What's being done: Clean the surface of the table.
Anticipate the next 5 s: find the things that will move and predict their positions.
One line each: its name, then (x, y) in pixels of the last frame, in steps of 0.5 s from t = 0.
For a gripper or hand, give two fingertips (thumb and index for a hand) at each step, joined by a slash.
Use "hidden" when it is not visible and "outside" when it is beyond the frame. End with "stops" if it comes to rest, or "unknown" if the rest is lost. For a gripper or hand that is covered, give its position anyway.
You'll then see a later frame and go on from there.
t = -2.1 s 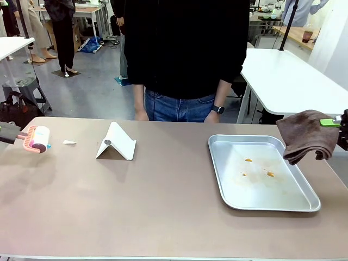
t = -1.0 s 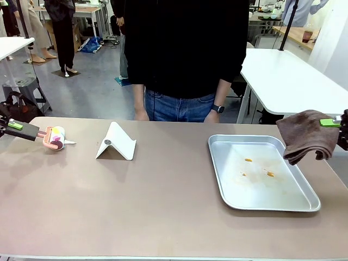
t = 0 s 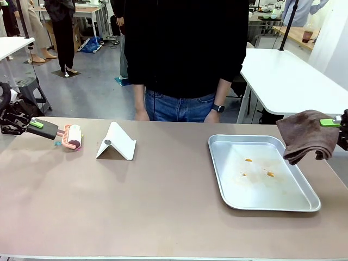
pink lint roller: (58, 133) (59, 128) (43, 118) (15, 109) (8, 112) (1, 116) (10, 128) (26, 136) (32, 135) (39, 134) (46, 133)
white paper scrap: hidden hidden hidden hidden hidden hidden hidden hidden hidden (49, 129) (71, 132)
blue paper scrap: (58, 144) (58, 144) (58, 144) (58, 144) (58, 144) (58, 144) (58, 144) (58, 144) hidden hidden (70, 141)
pink paper scrap: (79, 148) (75, 146) (56, 137) (27, 129) (14, 132) (2, 135) (26, 146) (36, 152) (45, 146) (53, 139) (66, 137)
yellow paper scrap: hidden hidden hidden hidden hidden hidden hidden hidden hidden (50, 129) (64, 129)
robot's left gripper: (41, 128)/(39, 133) (48, 126)/(46, 131) (27, 110)/(25, 115) outside outside outside outside (5, 131)/(3, 136) (7, 132)/(5, 137) (20, 130)/(18, 135) (28, 129)/(25, 133)

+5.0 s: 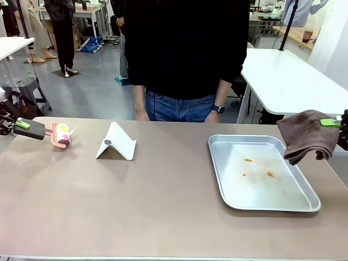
pink lint roller: (46, 133) (36, 117) (10, 113) (1, 119) (1, 121) (1, 120) (1, 120) (2, 120) (21, 110) (38, 113) (55, 117)
brown cloth: (308, 135) (308, 135) (308, 135) (308, 135) (308, 135) (308, 135) (308, 135) (307, 135) (266, 135) (246, 135) (226, 134)
white paper scrap: (71, 132) (66, 115) (38, 104) (16, 107) (15, 108) (15, 107) (15, 107) (16, 107) (55, 104) (74, 109) (93, 115)
blue paper scrap: (70, 141) (63, 122) (35, 114) (13, 118) (12, 119) (11, 119) (11, 119) (13, 119) (51, 113) (70, 118) (89, 123)
pink paper scrap: (66, 137) (57, 122) (25, 116) (1, 123) (1, 123) (1, 123) (1, 123) (1, 123) (34, 117) (54, 121) (74, 126)
yellow paper scrap: (64, 129) (56, 113) (25, 105) (2, 110) (2, 111) (2, 110) (2, 110) (2, 110) (41, 104) (61, 108) (80, 113)
robot's left gripper: (28, 129)/(25, 133) (15, 114)/(14, 119) outside outside outside outside outside outside outside (28, 110)/(27, 116) (41, 113)/(39, 119)
robot's right gripper: (317, 126)/(319, 123) (317, 126)/(319, 123) (317, 126)/(319, 123) (318, 126)/(319, 123) (318, 126)/(319, 123) (318, 126)/(319, 123) (318, 126)/(319, 123) (316, 126)/(318, 123) (269, 126)/(270, 124) (224, 124)/(223, 122) (211, 125)/(211, 123)

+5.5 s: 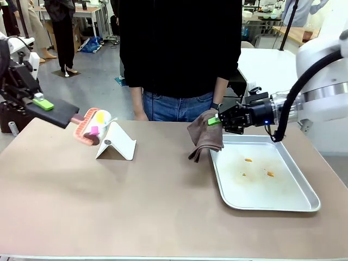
pink lint roller: (72, 120) (100, 124) (116, 131) (117, 133) (119, 130) (72, 109) (49, 118) (30, 125) stops
brown cloth: (206, 134) (193, 141) (189, 145) (191, 149) (193, 145) (217, 133) (231, 132) (243, 130) (256, 130) (307, 133) (312, 143)
white paper scrap: (111, 121) (132, 128) (141, 141) (141, 141) (143, 139) (113, 114) (90, 118) (72, 120) stops
blue paper scrap: (108, 128) hidden hidden hidden hidden (108, 118) (84, 124) (64, 127) stops
pink paper scrap: (95, 130) (120, 135) (132, 145) (133, 146) (135, 142) (92, 122) (68, 129) (47, 133) stops
yellow paper scrap: (100, 117) (123, 123) (134, 133) (134, 134) (136, 132) (100, 108) (76, 115) (57, 119) stops
hand on the right: (204, 123)/(207, 132) (207, 118)/(210, 127) (209, 115)/(211, 124) (209, 118)/(211, 127) (207, 122)/(210, 130) stops
robot's left gripper: (53, 109)/(51, 115) (91, 112)/(87, 117) (105, 125)/(100, 128) (107, 124)/(103, 127) (107, 121)/(103, 124) (50, 99)/(49, 105) outside stops
robot's right gripper: (207, 126)/(206, 123) (192, 134)/(191, 132) (191, 137)/(189, 135) (192, 141)/(191, 139) (195, 137)/(194, 135) (220, 126)/(220, 123) (249, 120)/(250, 117) (248, 121)/(249, 118) (253, 122)/(253, 118) (324, 123)/(324, 120) (313, 136)/(311, 134)

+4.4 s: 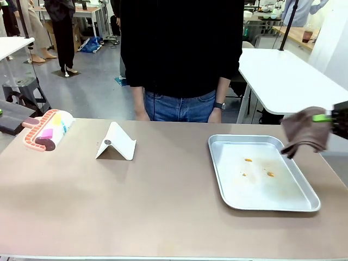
brown cloth: (306, 130) (311, 141) (294, 161) (278, 164) (265, 168) (247, 171) (240, 172) (251, 167) (270, 166) (280, 167) (278, 159)
robot's right gripper: (311, 122)/(311, 119) (319, 133)/(318, 130) (294, 155)/(292, 153) (273, 160)/(270, 159) (252, 168)/(250, 167) (233, 171)/(231, 170) (227, 173)/(226, 172) (241, 166)/(239, 165) (261, 165)/(258, 164) (273, 167)/(270, 166) (272, 157)/(269, 155)

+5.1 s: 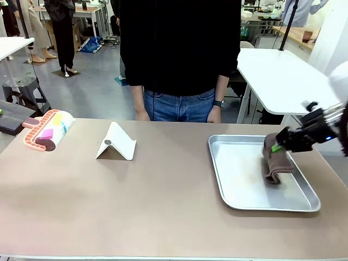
pink lint roller: (31, 125) (31, 125) (31, 125) (31, 125) (31, 125) (31, 125) (31, 125) (50, 119) (72, 115) (88, 116) (104, 117)
brown cloth: (277, 157) (317, 130) (342, 130) (342, 132) (341, 133) (341, 133) (341, 133) (322, 134) (288, 134) (255, 133) (221, 132)
white paper scrap: (72, 120) (72, 120) (72, 120) (72, 120) (72, 120) (72, 120) (72, 120) (89, 118) (107, 118) (120, 122) (132, 126)
blue paper scrap: (65, 128) (65, 128) (65, 128) (65, 128) (65, 128) (65, 128) (65, 128) (83, 126) (103, 126) (116, 128) (129, 129)
pink paper scrap: (47, 134) (47, 134) (47, 134) (47, 134) (47, 134) (47, 134) (47, 134) (70, 129) (93, 126) (107, 128) (121, 130)
yellow paper scrap: (57, 119) (57, 119) (57, 119) (57, 119) (57, 119) (57, 119) (57, 119) (76, 115) (97, 113) (111, 116) (125, 118)
robot's left gripper: outside outside outside outside outside outside outside (11, 112)/(11, 118) (73, 103)/(70, 108) (83, 106)/(80, 111) (87, 108)/(84, 113)
robot's right gripper: (276, 148)/(274, 146) (336, 114)/(337, 111) outside outside outside outside outside (342, 123)/(344, 120) (263, 123)/(264, 120) (226, 119)/(226, 116) (221, 123)/(222, 121)

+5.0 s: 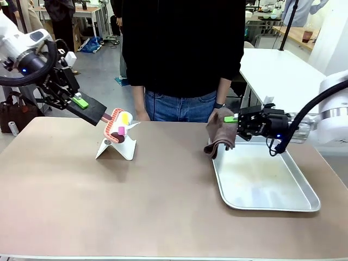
pink lint roller: (104, 117) (116, 124) (118, 130) (119, 133) (120, 134) stops
brown cloth: (221, 132) (192, 148) (179, 161) (180, 162) (180, 161) (181, 160) (181, 160) (181, 160) (181, 160) (182, 160) (184, 162)
white paper scrap: (132, 126) (143, 134) (143, 140) (143, 143) (143, 143) (142, 143) (142, 144) stops
blue paper scrap: (129, 129) (139, 134) hidden hidden hidden hidden hidden hidden hidden hidden hidden
pink paper scrap: (121, 130) (132, 138) (134, 144) (134, 147) (135, 147) (135, 146) (135, 147) (134, 149) stops
yellow paper scrap: (125, 118) (136, 126) (137, 132) (137, 135) (136, 135) (136, 136) (136, 136) stops
robot's left gripper: (87, 108)/(84, 113) (99, 114)/(96, 118) (107, 122)/(103, 125) (107, 123)/(103, 126) (108, 126)/(104, 129) (109, 125)/(105, 128) (110, 126)/(106, 129) (109, 127)/(105, 130) (110, 127)/(105, 130) (112, 124)/(101, 131) (113, 118)/(95, 130)
robot's right gripper: (221, 123)/(222, 121) (188, 138)/(188, 136) (179, 158)/(178, 156) (181, 157)/(180, 156) (183, 156)/(182, 154) (183, 155)/(182, 154) (184, 155)/(183, 153) (184, 155)/(183, 153) (184, 155)/(183, 153) (185, 157)/(182, 151) (193, 159)/(183, 151)

